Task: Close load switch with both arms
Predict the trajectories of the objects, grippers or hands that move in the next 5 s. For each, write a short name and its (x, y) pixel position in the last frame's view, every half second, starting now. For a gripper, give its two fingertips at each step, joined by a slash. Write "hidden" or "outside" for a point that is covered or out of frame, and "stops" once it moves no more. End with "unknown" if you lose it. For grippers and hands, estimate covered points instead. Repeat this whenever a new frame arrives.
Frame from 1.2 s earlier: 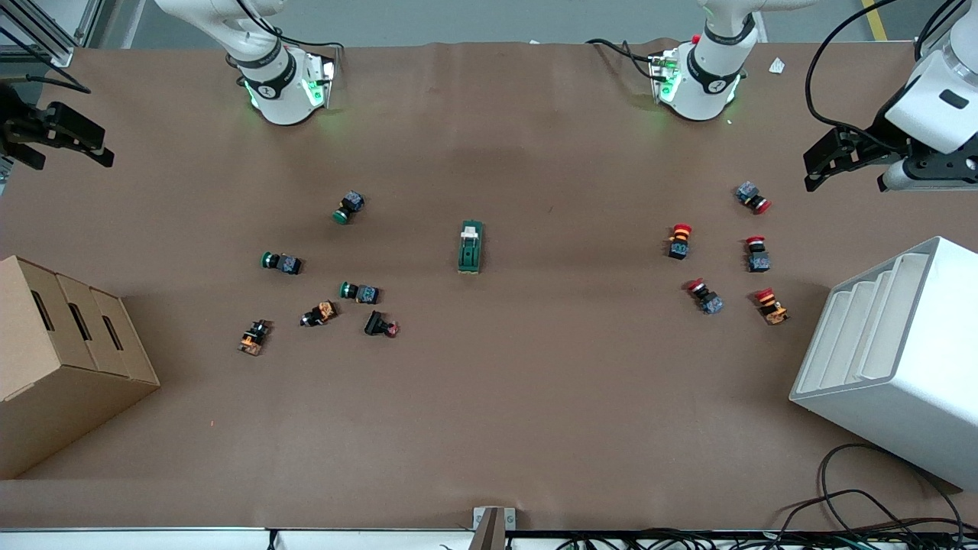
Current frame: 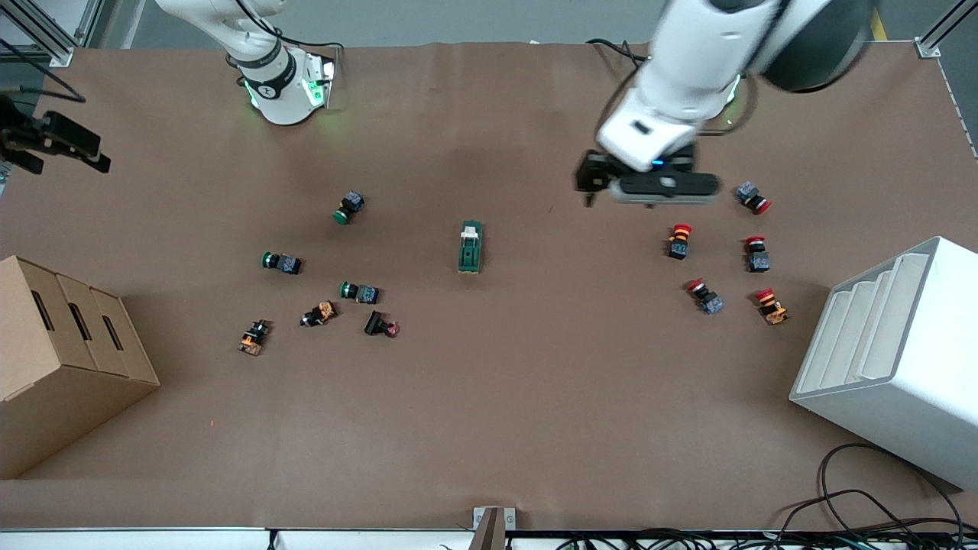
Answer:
robot's left gripper: (584, 202)/(641, 203) (495, 218)/(542, 209) (454, 220)/(496, 211) (443, 223)/(482, 219) (453, 232)/(491, 230) stops
robot's right gripper: (45, 170)/(107, 169) (76, 218)/(128, 224) (172, 205)/(212, 233) (294, 218)/(323, 251) (385, 233)/(406, 268) (411, 237)/(431, 271) (433, 242)/(454, 273) (451, 235)/(472, 265) (461, 235)/(482, 263) (469, 229)/(489, 257) (470, 228)/(490, 257)

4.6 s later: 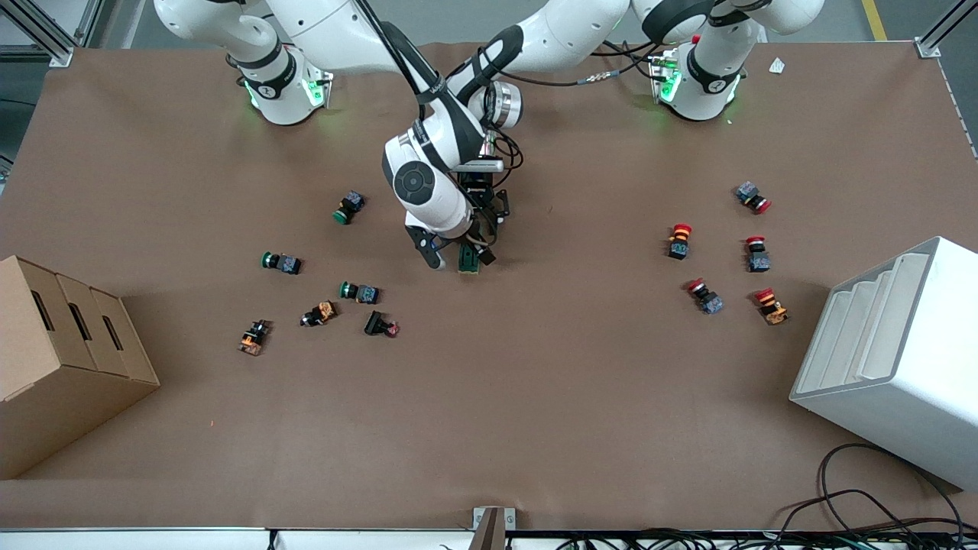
robot's left gripper: (457, 236)/(494, 237) (457, 236)/(494, 237) (457, 236)/(494, 237) (457, 237)/(494, 237) (457, 237)/(494, 237) (457, 237)/(494, 237) (455, 238)/(492, 237) (438, 227)/(478, 217) (471, 225)/(522, 209) (605, 245)/(665, 225) (723, 244)/(790, 230)
robot's right gripper: (470, 228)/(490, 256) (470, 228)/(490, 258) (471, 249)/(489, 280) (470, 260)/(487, 292) (471, 264)/(488, 296) (462, 280)/(479, 313) (355, 292)/(384, 321) (195, 293)/(242, 303) (78, 276)/(134, 277) (60, 275)/(121, 275) (57, 260)/(118, 261)

